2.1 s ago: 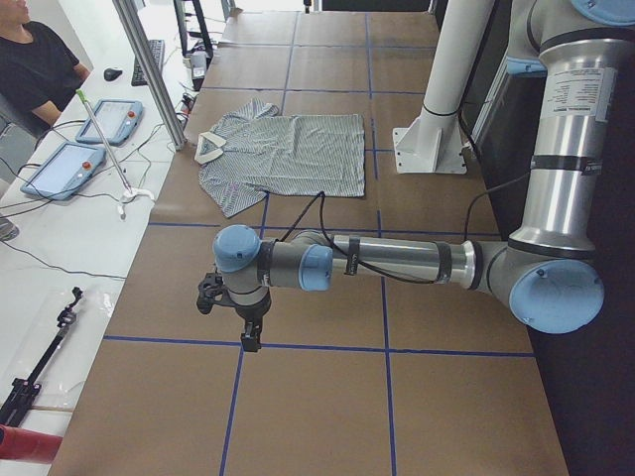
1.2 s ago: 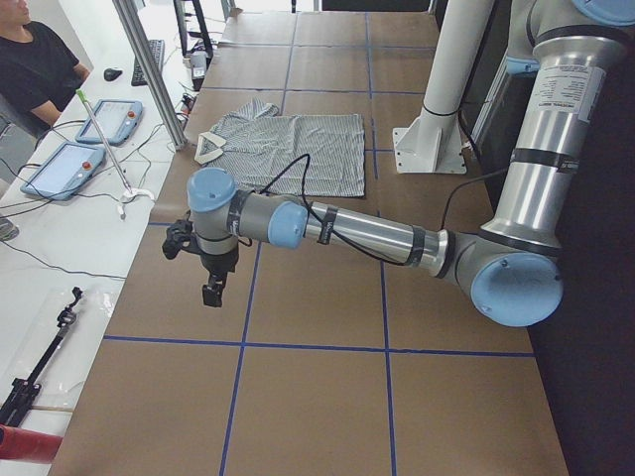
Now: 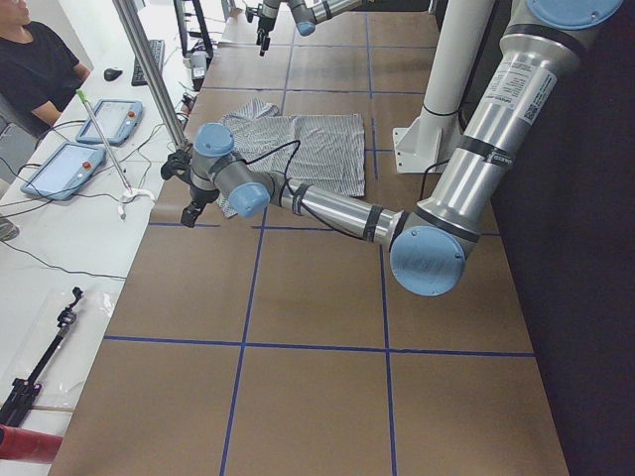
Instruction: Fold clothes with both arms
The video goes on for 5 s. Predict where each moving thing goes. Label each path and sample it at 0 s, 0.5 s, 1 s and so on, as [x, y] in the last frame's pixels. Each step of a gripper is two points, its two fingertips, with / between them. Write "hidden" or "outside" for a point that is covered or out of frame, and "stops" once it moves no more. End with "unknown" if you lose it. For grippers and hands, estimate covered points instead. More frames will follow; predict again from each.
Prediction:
robot's right gripper: [262, 58]/[259, 48] [251, 83]/[252, 74] [248, 99]/[249, 89] [252, 101]/[251, 90] [255, 103]/[254, 93] [256, 103]/[255, 94] [257, 104]/[257, 98] [256, 99]/[256, 99] [258, 93]/[258, 93] [257, 105]/[257, 105] [241, 116]/[241, 115]

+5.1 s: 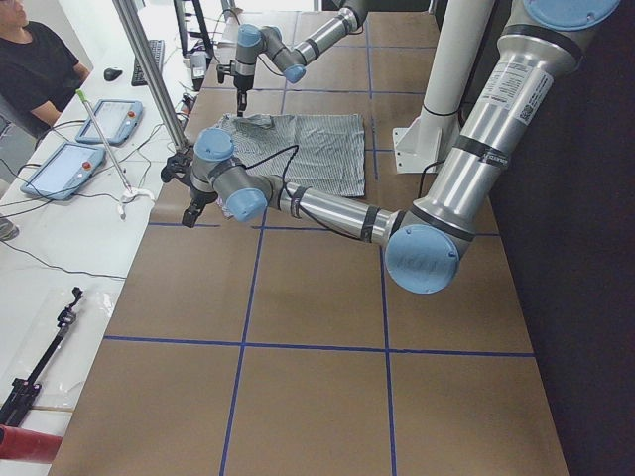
robot's left gripper: [191, 225]/[207, 202] [193, 224]/[207, 201] [211, 212]/[216, 190] [221, 216]/[222, 196] [226, 219]/[227, 199] [227, 220]/[228, 202] [226, 215]/[226, 207] [229, 192]/[229, 191] [229, 160]/[229, 159] [235, 154]/[234, 149] [239, 159]/[239, 142]
robot's right gripper: [241, 117]/[240, 116] [242, 122]/[241, 111] [256, 103]/[257, 92] [267, 86]/[268, 74] stops

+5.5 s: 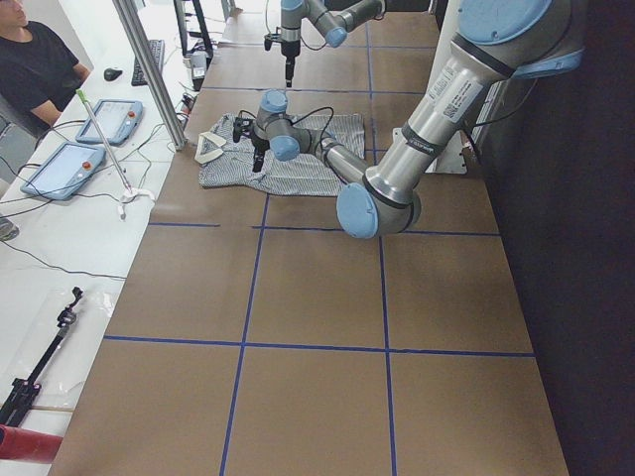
robot's left gripper: [255, 172]/[258, 153] [273, 176]/[277, 155] [276, 177]/[280, 156] [277, 177]/[281, 156] [277, 177]/[281, 156] [277, 177]/[281, 156] [277, 176]/[281, 155] [277, 175]/[281, 154] [281, 177]/[284, 156] [321, 185]/[317, 165] [347, 191]/[341, 173]
robot's right gripper: [290, 89]/[292, 79] [325, 101]/[329, 91] [346, 112]/[348, 102] [354, 120]/[355, 109] [358, 124]/[359, 113] [359, 124]/[359, 115] [358, 122]/[358, 117] [356, 120]/[357, 117] stops

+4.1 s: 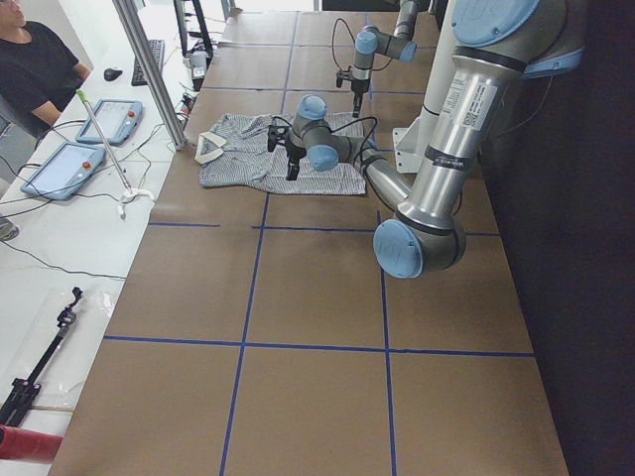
striped polo shirt: [283, 154] [283, 154] [283, 154] [283, 154] [283, 154] [283, 154] [283, 153] [284, 152] [292, 151] [306, 151] [318, 151]
robot's left gripper: [289, 180]/[290, 159] [330, 186]/[325, 166] [352, 194]/[345, 176] [358, 199]/[351, 182] [361, 201]/[354, 185] [362, 199]/[357, 187] [363, 192]/[361, 189] [363, 189]/[363, 188] [370, 177]/[370, 177] [402, 162]/[401, 162] [404, 153]/[404, 152]
robot's right gripper: [356, 118]/[356, 118] [355, 117]/[355, 116] [354, 117]/[354, 117] [353, 117]/[353, 116] [352, 116]/[352, 116] [352, 116]/[352, 116] [352, 116]/[352, 116] [353, 116]/[353, 116] [359, 111]/[359, 110] [375, 97]/[375, 96] [373, 100]/[373, 100]

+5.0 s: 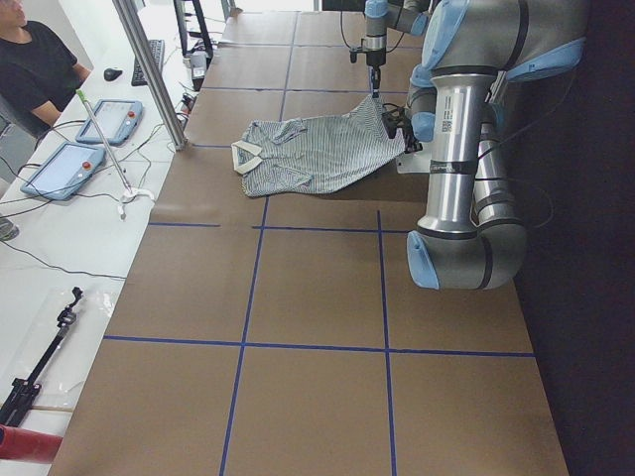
striped polo shirt: [319, 151] [307, 153] [294, 156] [290, 156] [286, 157] stops
robot's left gripper: [406, 153]/[406, 152] [368, 162]/[368, 162] [337, 162]/[337, 162] [289, 161]/[289, 161] [269, 182]/[269, 181] [262, 197]/[262, 197] [261, 196]/[261, 195] [255, 193]/[255, 193] [250, 194]/[250, 193] [251, 190]/[251, 190] [251, 189]/[251, 183]
robot's right gripper: [375, 99]/[375, 99] [338, 95]/[338, 94] [309, 89]/[309, 89] [290, 92]/[290, 92] [265, 106]/[265, 105] [254, 107]/[254, 107] [252, 107]/[252, 107] [252, 109]/[252, 108] stops

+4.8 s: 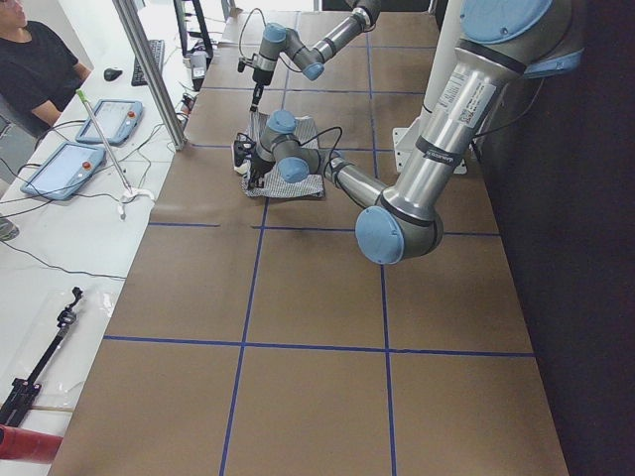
striped polo shirt: [282, 159] [282, 159] [282, 160] [282, 161] [282, 161] [282, 160] [282, 160] [288, 154] [301, 145] [318, 138] [329, 133]
robot's left gripper: [251, 187]/[251, 186] [252, 193]/[251, 176] [261, 180]/[260, 158] [263, 175]/[261, 153] [263, 174]/[261, 152] [263, 174]/[262, 152] [263, 171]/[262, 149] [263, 170]/[262, 148] [264, 170]/[263, 148] [268, 166]/[267, 144] [298, 161]/[293, 140]
robot's right gripper: [253, 112]/[254, 112] [254, 114]/[256, 108] [278, 111]/[281, 102] [299, 121]/[303, 111] [301, 124]/[305, 114] [305, 124]/[305, 122] [307, 123]/[307, 123] [319, 118]/[319, 117] [346, 102]/[346, 102] [367, 98]/[366, 97] [363, 100]/[363, 92]

